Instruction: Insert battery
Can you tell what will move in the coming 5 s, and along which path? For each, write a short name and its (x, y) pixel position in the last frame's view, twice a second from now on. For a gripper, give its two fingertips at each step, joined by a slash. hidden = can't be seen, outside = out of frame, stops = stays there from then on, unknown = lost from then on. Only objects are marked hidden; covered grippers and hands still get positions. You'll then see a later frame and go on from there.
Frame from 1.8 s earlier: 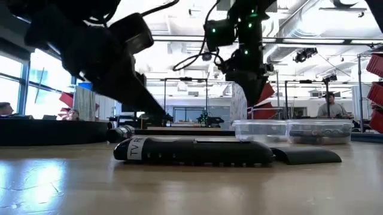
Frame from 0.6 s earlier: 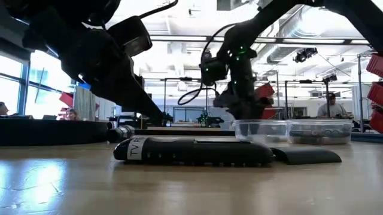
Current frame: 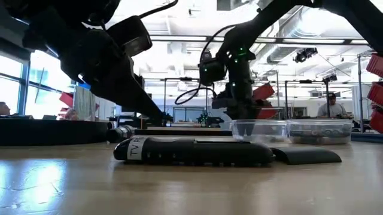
black TV remote: (193, 153) (193, 153) (193, 153) (193, 153) (193, 153) (193, 153) (193, 153) (196, 152) (200, 150) (205, 150) (205, 150)
small cylindrical battery: (247, 139) (246, 139) (245, 138) (244, 126) (241, 109) (230, 113) (220, 116) (220, 124) (227, 135) (232, 143) (231, 144)
left gripper: (161, 119)/(164, 116) (161, 119)/(164, 117) (162, 120)/(165, 117) (163, 120)/(166, 118) (163, 120)/(166, 118) (161, 121)/(164, 119) (159, 121)/(162, 119) (159, 121)/(162, 119) (159, 121)/(162, 118) (162, 114)/(164, 113) (168, 104)/(167, 106)
right gripper: (241, 136)/(248, 136) (240, 137)/(245, 136) (238, 137)/(242, 136) (237, 125)/(240, 124) (231, 106)/(235, 105) (217, 104)/(221, 104) (203, 102)/(207, 103) (203, 110)/(207, 112) (212, 127)/(216, 128) (218, 141)/(221, 140) (216, 142)/(219, 140)

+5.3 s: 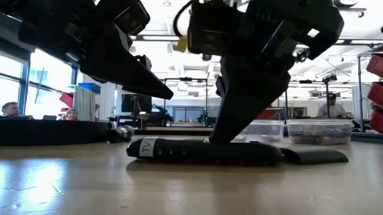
small clear plastic container: (256, 131) (256, 131) (256, 131) (254, 131) (252, 131) (250, 131) (249, 131) (247, 131) (244, 131) (248, 131) (249, 131)
small cylindrical battery: (242, 138) (242, 138) (242, 138) (241, 138) (239, 138) (238, 138) (237, 138) (235, 138) (233, 138) (236, 137) (235, 110)
left gripper: (171, 96)/(169, 97) (168, 101)/(167, 103) (165, 107)/(165, 108) (164, 108)/(164, 109) (165, 106)/(164, 107) (165, 106)/(164, 107) (165, 106)/(164, 107) (165, 106)/(164, 107) (165, 106)/(164, 107) (164, 108)/(163, 109) (163, 109)/(162, 111)
right gripper: (214, 143)/(217, 141) (228, 134)/(233, 132) (243, 124)/(249, 124) (243, 126)/(251, 126) (234, 136)/(244, 136) (230, 137)/(238, 136) (229, 136)/(235, 136) (227, 136)/(232, 136) (224, 136)/(229, 136) (229, 134)/(232, 133) (227, 108)/(231, 108)

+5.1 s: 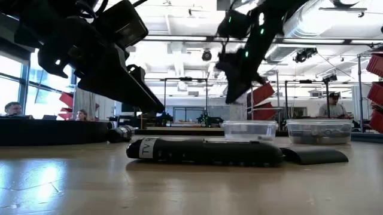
small cylindrical battery: (235, 103) (230, 82) (224, 92) (226, 114) (233, 133) (235, 138) (238, 143) stops
left gripper: (163, 109)/(162, 111) (162, 110)/(161, 112) (168, 96)/(168, 102) (162, 83)/(167, 98) (154, 78)/(163, 96) (154, 76)/(163, 94) stops
right gripper: (227, 102)/(230, 102) (216, 79)/(219, 80) (200, 83)/(204, 85) (196, 102)/(200, 103) (203, 123)/(207, 124) (209, 132)/(213, 132) (215, 141)/(218, 140) (216, 143)/(220, 142) stops

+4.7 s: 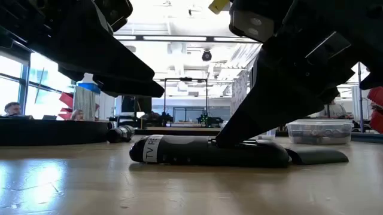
left gripper: (154, 75)/(163, 93) (154, 75)/(163, 93) (154, 75)/(163, 93) (154, 75)/(163, 93) (154, 75)/(163, 93) (154, 75)/(163, 93) (154, 75)/(163, 93) (154, 75)/(163, 93) (152, 56)/(164, 83) (150, 34)/(165, 70) (148, 11)/(166, 57)
right gripper: (218, 143)/(221, 142) (218, 143)/(221, 142) (218, 143)/(221, 142) (218, 143)/(221, 142) (218, 143)/(221, 142) (218, 143)/(221, 142) (218, 143)/(221, 142) (218, 143)/(221, 142) (235, 130)/(237, 128) (256, 113)/(256, 110) (277, 96)/(275, 93)

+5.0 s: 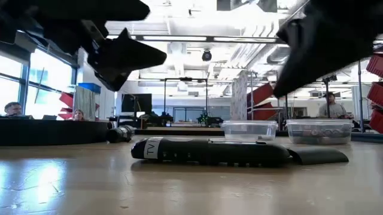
black battery cover: (313, 155) (313, 155) (313, 155) (313, 155) (313, 155) (313, 155) (313, 155) (313, 155) (313, 153) (294, 134) (272, 108)
left gripper: (148, 11)/(166, 57) (170, 24)/(175, 56) (194, 46)/(190, 68) (210, 67)/(203, 82) (218, 73)/(211, 88) (221, 67)/(213, 83) (204, 60)/(198, 75) (152, 39)/(152, 57) (113, 53)/(115, 70) (115, 152)/(122, 139) (130, 151)/(136, 146)
right gripper: (277, 96)/(275, 93) (323, 110)/(310, 103) (342, 130)/(325, 125) (332, 111)/(309, 118) (330, 98)/(295, 107) (324, 134)/(285, 130) (307, 158)/(276, 143) (300, 158)/(274, 144) (294, 157)/(274, 144) (273, 136)/(257, 130) (236, 104)/(231, 103)

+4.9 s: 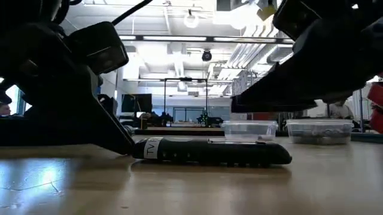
black TV remote: (211, 152) (213, 152) (215, 152) (217, 152) (217, 150) (223, 154) (223, 153) (223, 159) (223, 163) stops
black battery cover: (274, 106) (266, 119) (258, 133) (251, 146) (252, 146) (252, 147) (254, 148) (247, 153) (241, 158) (237, 158) (235, 159)
left gripper: (129, 152)/(135, 147) (135, 148)/(140, 143) (140, 144)/(145, 139) (146, 140)/(150, 134) (145, 138)/(149, 133) (145, 139)/(150, 133) (145, 137)/(149, 131) (151, 146)/(155, 141) (156, 154)/(159, 149) (154, 154)/(158, 149) (147, 153)/(152, 148)
right gripper: (238, 101)/(232, 100) (228, 116)/(224, 114) (218, 132)/(216, 128) (209, 147)/(208, 142) (210, 148)/(209, 142) (190, 116)/(207, 124) (216, 99)/(228, 102) (223, 114)/(227, 113) (226, 129)/(223, 125) (211, 142)/(205, 137) (194, 142)/(189, 137)

